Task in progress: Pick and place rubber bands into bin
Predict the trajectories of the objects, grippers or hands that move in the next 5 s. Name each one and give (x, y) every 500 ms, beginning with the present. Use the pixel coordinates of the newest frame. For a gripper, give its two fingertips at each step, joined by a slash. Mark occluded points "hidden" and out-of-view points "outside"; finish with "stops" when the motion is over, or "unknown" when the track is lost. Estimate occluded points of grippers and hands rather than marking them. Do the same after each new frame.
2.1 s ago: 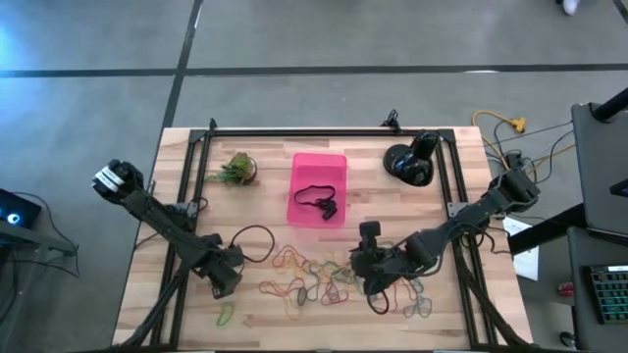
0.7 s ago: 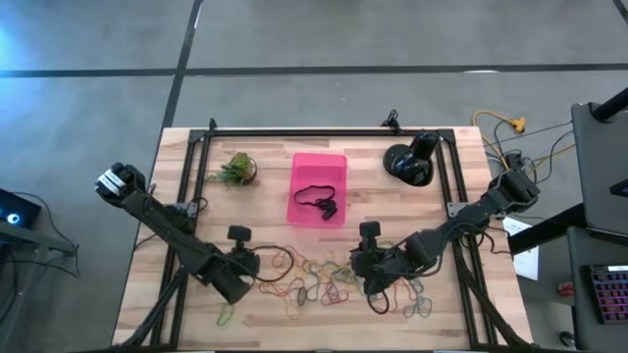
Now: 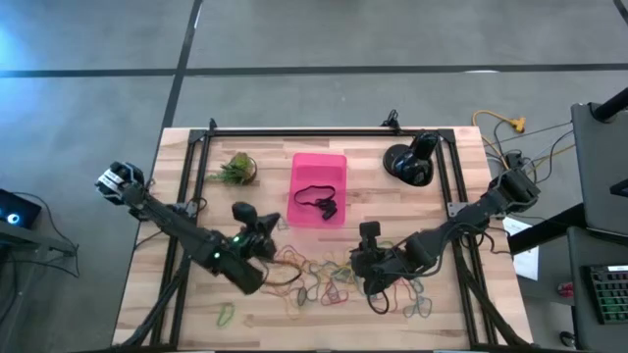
grey rubber band: (282, 223) (293, 200) hidden hidden (312, 197) stops
robot's left gripper: (279, 212)/(279, 212) (304, 181)/(304, 181) (311, 175)/(311, 175) (317, 184)/(317, 184) (310, 181)/(311, 187) (285, 203)/(285, 209) (271, 217)/(271, 223) stops
robot's right gripper: (351, 256)/(351, 252) (351, 256)/(351, 252) (351, 256)/(351, 252) (351, 256)/(351, 252) (362, 250)/(363, 247) (378, 247)/(377, 244) (387, 239)/(387, 236) (388, 242)/(388, 239) stops

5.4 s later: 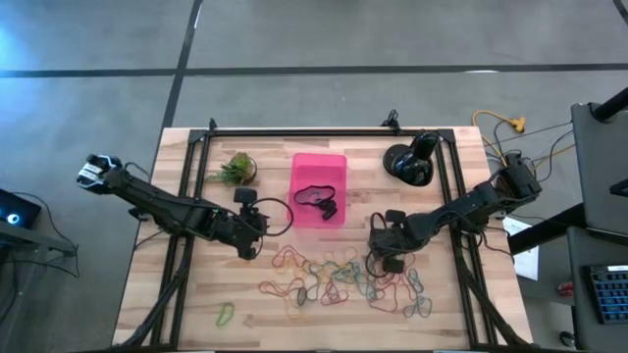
pale grey rubber band: hidden hidden hidden (344, 224) (320, 194) (326, 174) (326, 174) (322, 178) (318, 183) stops
robot's left gripper: (269, 218)/(269, 224) (269, 218)/(269, 224) (269, 218)/(269, 224) (269, 218)/(269, 224) (269, 218)/(269, 224) (269, 218)/(269, 225) (271, 220)/(271, 227) (270, 223)/(270, 230) (264, 236)/(263, 242) (242, 270)/(241, 276) (237, 297)/(235, 303)
robot's right gripper: (386, 246)/(386, 246) (383, 248)/(383, 248) (368, 237)/(368, 237) (346, 215)/(346, 215) (333, 185)/(333, 185) (330, 168)/(330, 168) (328, 170)/(329, 168) (325, 180)/(327, 173) (328, 189)/(329, 181) (335, 228)/(334, 222) (341, 253)/(339, 248)

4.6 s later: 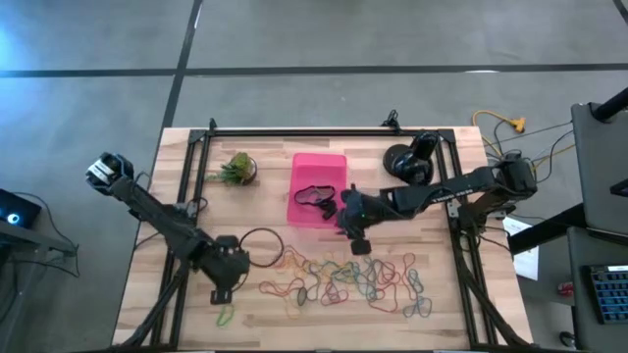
green rubber band: (226, 314) hidden hidden hidden hidden hidden hidden hidden (277, 218) (292, 202) (309, 186)
robot's left gripper: (239, 277)/(238, 283) (235, 300)/(234, 306) (234, 306)/(233, 313) (231, 302)/(230, 308) (228, 302)/(228, 308) (228, 301)/(228, 301) (244, 283)/(244, 283) (261, 254)/(261, 254) (273, 218)/(273, 218) (282, 188)/(282, 188) (305, 173)/(305, 173)
robot's right gripper: (337, 234)/(336, 228) (341, 257)/(340, 252) stops

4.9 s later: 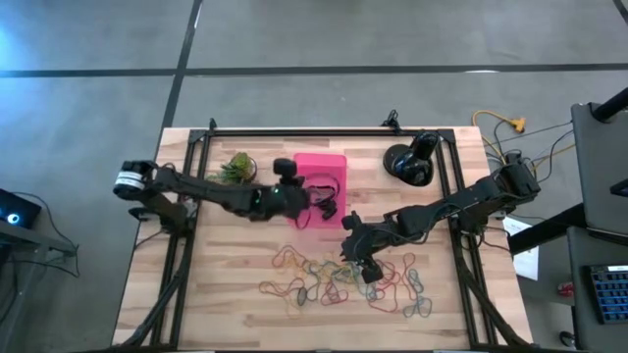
robot's left gripper: (303, 176)/(303, 176) (309, 169)/(309, 169) (311, 173)/(311, 174) (309, 167)/(309, 173) (293, 198)/(292, 204) (285, 221)/(283, 227) stops

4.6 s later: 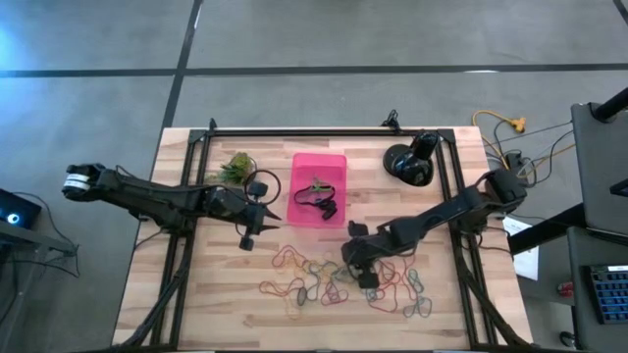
robot's right gripper: (347, 264)/(347, 264) (343, 263)/(343, 263) (356, 248)/(356, 248) (353, 251)/(353, 244) (343, 258)/(343, 252) (342, 257)/(341, 251) (361, 236)/(362, 232) (353, 236)/(354, 233) (349, 241)/(349, 237) stops

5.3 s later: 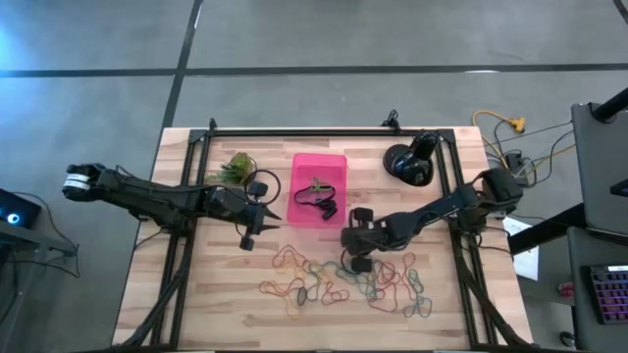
robot's left gripper: (281, 220)/(279, 226) (281, 220)/(279, 226) (281, 220)/(279, 226) (281, 220)/(279, 226) (281, 220)/(280, 226) (284, 231)/(282, 237) (284, 246)/(283, 251) (292, 267)/(290, 272) (301, 298)/(297, 303) (303, 293)/(299, 298) (303, 290)/(303, 290)
robot's right gripper: (348, 240)/(348, 240) (348, 241)/(348, 241) (343, 226)/(343, 226) (323, 189)/(323, 189) (320, 183)/(321, 181) (331, 203)/(333, 194) (352, 252)/(350, 243) (360, 277)/(358, 270) stops

